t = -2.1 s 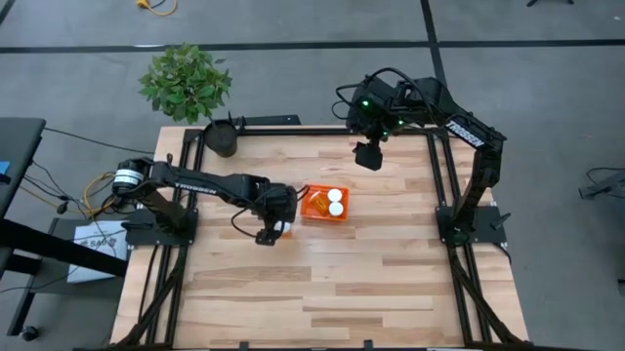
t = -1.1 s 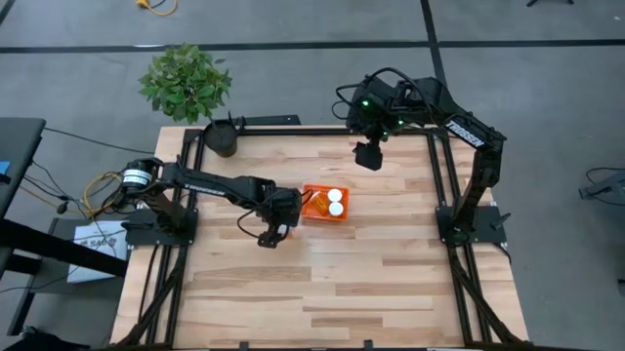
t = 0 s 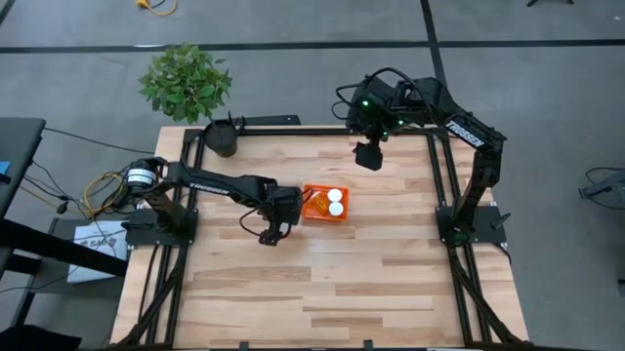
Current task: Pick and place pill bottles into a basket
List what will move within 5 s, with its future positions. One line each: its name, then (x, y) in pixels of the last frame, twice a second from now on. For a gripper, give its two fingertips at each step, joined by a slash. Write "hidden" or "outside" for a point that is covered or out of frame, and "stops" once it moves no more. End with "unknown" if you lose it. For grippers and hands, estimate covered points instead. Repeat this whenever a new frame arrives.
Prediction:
amber pill bottle with white cap: (284, 228) (284, 228) (284, 228) (285, 225) (287, 219) (293, 212) (302, 208) (310, 208) stops
robot's left gripper: (287, 216)/(282, 236) (287, 217)/(282, 234) (285, 219)/(282, 232) (285, 216)/(281, 229) (289, 203)/(284, 215) (298, 193)/(292, 206) (308, 193)/(302, 206) (313, 198)/(307, 210) (313, 202)/(307, 214) (313, 201)/(307, 215) (305, 195)/(298, 210)
robot's right gripper: (354, 152)/(357, 134) (354, 152)/(357, 134) (354, 152)/(357, 134) (354, 152)/(357, 134) (356, 146)/(360, 129) (362, 137)/(368, 119) stops

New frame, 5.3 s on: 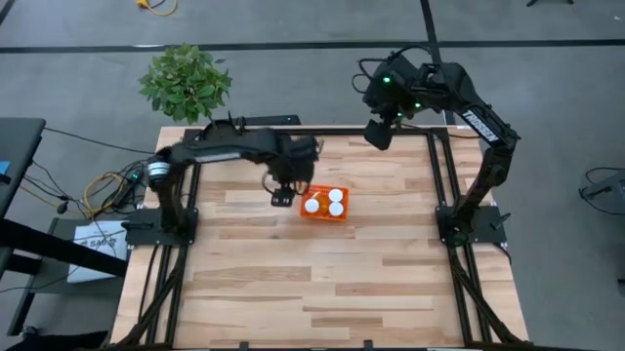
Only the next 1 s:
robot's left gripper: (293, 180)/(290, 197) (281, 148)/(282, 170) (242, 163)/(242, 182)
robot's right gripper: (365, 130)/(372, 114) (365, 115)/(369, 97) (358, 132)/(359, 114)

